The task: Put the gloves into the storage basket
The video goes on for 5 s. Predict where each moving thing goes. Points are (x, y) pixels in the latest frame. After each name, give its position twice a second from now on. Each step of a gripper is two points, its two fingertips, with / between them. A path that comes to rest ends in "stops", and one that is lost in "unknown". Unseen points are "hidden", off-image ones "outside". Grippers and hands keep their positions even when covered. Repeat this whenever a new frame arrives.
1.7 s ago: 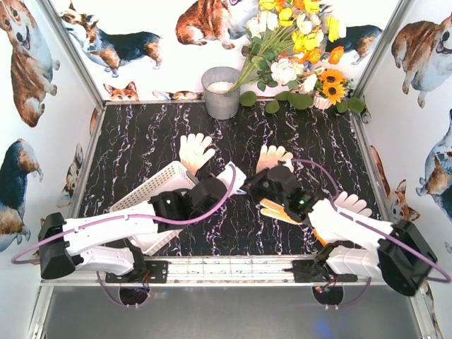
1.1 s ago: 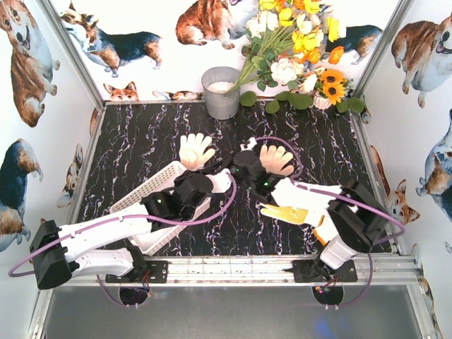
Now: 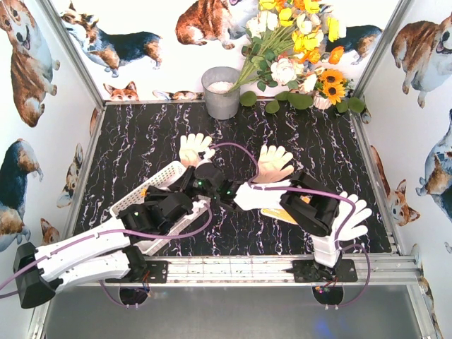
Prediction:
white perforated storage basket: (161, 207) (161, 207) (162, 206) (180, 198) (191, 194) stops
white glove with blue dots and yellow trim: (164, 192) (162, 195) (173, 193) (193, 187) (199, 181) (193, 179) (187, 190) (197, 199) (201, 201) stops
cream glove with red trim: (195, 154) (195, 154) (195, 153) (202, 146) stops
robot's left gripper: (151, 189)/(151, 190) (148, 194)/(148, 195) (158, 191)/(158, 192) (185, 180)/(185, 181) (186, 171)/(186, 172) (180, 167)/(180, 167) (172, 181)/(172, 182) (165, 180)/(165, 197) (158, 178)/(161, 202) (156, 178)/(160, 202) (158, 174)/(161, 198)
robot's right gripper: (168, 189)/(168, 189) (164, 195)/(164, 196) (174, 193)/(174, 193) (201, 181)/(201, 181) (202, 177)/(202, 178) (197, 173)/(197, 173) (189, 186)/(190, 186) (191, 192)/(192, 193) (192, 189)/(193, 189) (190, 183)/(190, 183) (186, 183)/(186, 183)

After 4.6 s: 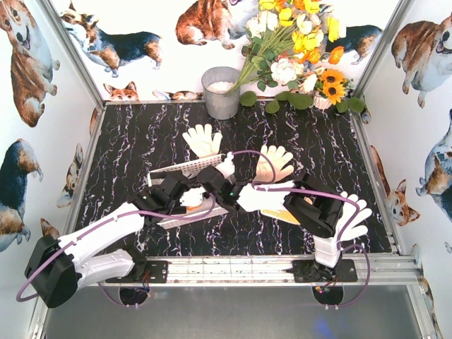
white perforated storage basket: (192, 191) (192, 191) (192, 191) (193, 191) (194, 191) (198, 190) (204, 189) stops
white glove with blue dots and yellow trim: (201, 198) (200, 198) (199, 197) (199, 196) (199, 196) (202, 195) (209, 194) stops
robot's left gripper: (158, 176)/(162, 200) (155, 172)/(160, 196) (155, 163)/(168, 184) (140, 145)/(164, 156) (152, 160)/(174, 165) (157, 171)/(178, 174) (160, 186)/(181, 189) (164, 183)/(186, 184) (158, 178)/(181, 177) (154, 175)/(178, 174) (138, 160)/(163, 156)
robot's right gripper: (189, 182)/(189, 182) (192, 185)/(193, 185) (199, 190)/(199, 190) (201, 193)/(201, 193) (203, 192)/(203, 193) (207, 192)/(207, 192) (213, 189)/(213, 190) (214, 189)/(214, 189) (212, 181)/(219, 193) (226, 178)/(238, 193) (224, 184)/(235, 185)

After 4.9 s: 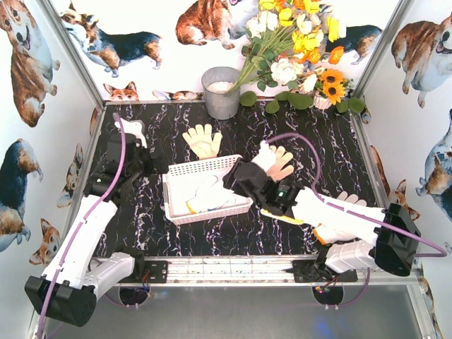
robot's left gripper: (142, 163)/(168, 161) (127, 160)/(153, 155) (123, 158)/(150, 153) (123, 159)/(150, 153) (123, 159)/(150, 154) (123, 159)/(149, 154) (130, 156)/(155, 153) (142, 148)/(166, 147) stops
robot's right gripper: (225, 178)/(237, 182) (210, 199)/(215, 197) (199, 206)/(201, 205) (194, 201)/(197, 200) (188, 195)/(191, 194) (182, 194)/(191, 191) (214, 169)/(226, 168) (272, 177)/(284, 181) (271, 183)/(279, 188) (269, 179)/(275, 183) (273, 174)/(273, 174)

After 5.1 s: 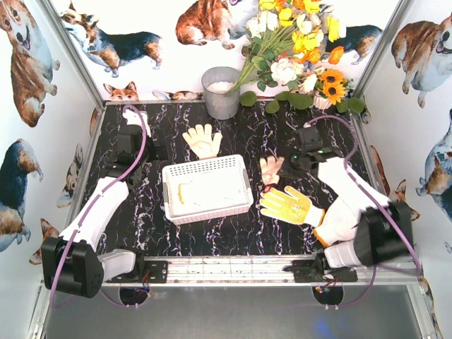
cream glove with red trim: (272, 172) (289, 205) (283, 230) (261, 238) (260, 235) (261, 224) (264, 220) (265, 220) (265, 223) (264, 225) (263, 226)
glove with yellow dotted palm: (291, 207) (291, 207) (291, 207) (291, 207) (291, 207) (291, 203) (291, 200) (290, 196) stops
robot's right gripper: (279, 174)/(279, 174) (304, 209)/(304, 209) (276, 229)/(276, 229) (241, 238)/(254, 232) (273, 226)/(279, 227) (269, 216)/(272, 216) (264, 200)/(268, 199) (270, 209)/(282, 210) (276, 234)/(283, 235) (275, 241)/(277, 242) (270, 232)/(282, 234)

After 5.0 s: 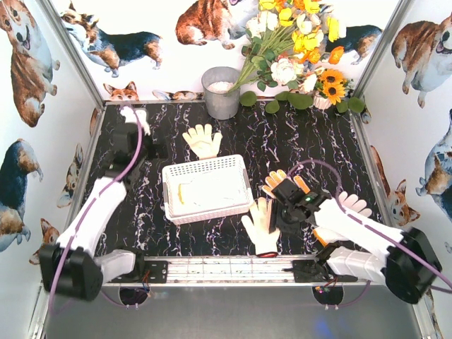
cream glove with red trim: (203, 144) (204, 144) (205, 144) (207, 143) (202, 140) (180, 131) (197, 154) (220, 164) (233, 162) (239, 168) (243, 176)
robot's left gripper: (142, 145)/(167, 144) (170, 142)/(188, 137) (184, 146)/(193, 141) (194, 142)/(195, 141) (191, 134)/(191, 134) (177, 117)/(177, 117) (206, 141)/(206, 141) (228, 149)/(228, 149) (236, 148)/(236, 148) (240, 151)/(240, 151) (244, 155)/(247, 153)
robot's right gripper: (270, 232)/(282, 234) (276, 204)/(291, 205) (278, 205)/(293, 207) (277, 207)/(291, 209) (277, 206)/(291, 209) (260, 198)/(278, 201) (223, 186)/(238, 188) (217, 171)/(235, 170) (226, 163)/(244, 163) (235, 163)/(251, 165) (242, 180)/(242, 180)

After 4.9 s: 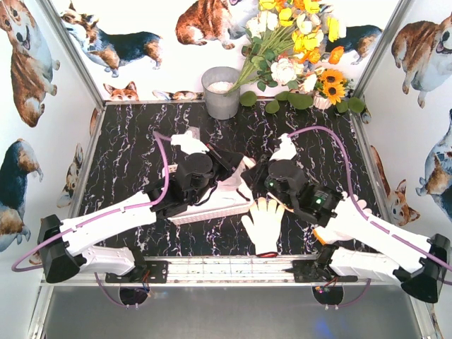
cream glove with red trim: (242, 175) (254, 178) (265, 176) (270, 175) (267, 180) (261, 190) (256, 204) (255, 216) (255, 218) (256, 216) (259, 212)
robot's left gripper: (242, 154)/(242, 154) (229, 151)/(248, 155) (246, 178)/(264, 191) (254, 178)/(262, 182) (266, 181)/(267, 182) (255, 171)/(255, 171) (252, 186)/(252, 186) (252, 203)/(252, 203) (253, 206)/(253, 206) (252, 195)/(253, 202) (242, 193)/(243, 196)
robot's right gripper: (243, 174)/(243, 174) (249, 189)/(250, 189) (258, 174)/(258, 174) (262, 171)/(262, 172) (263, 172)/(263, 172) (274, 177)/(279, 187) (260, 198)/(274, 191) (249, 209)/(258, 195) (247, 215)/(253, 204) (251, 211)/(251, 211) (254, 206)/(254, 206)

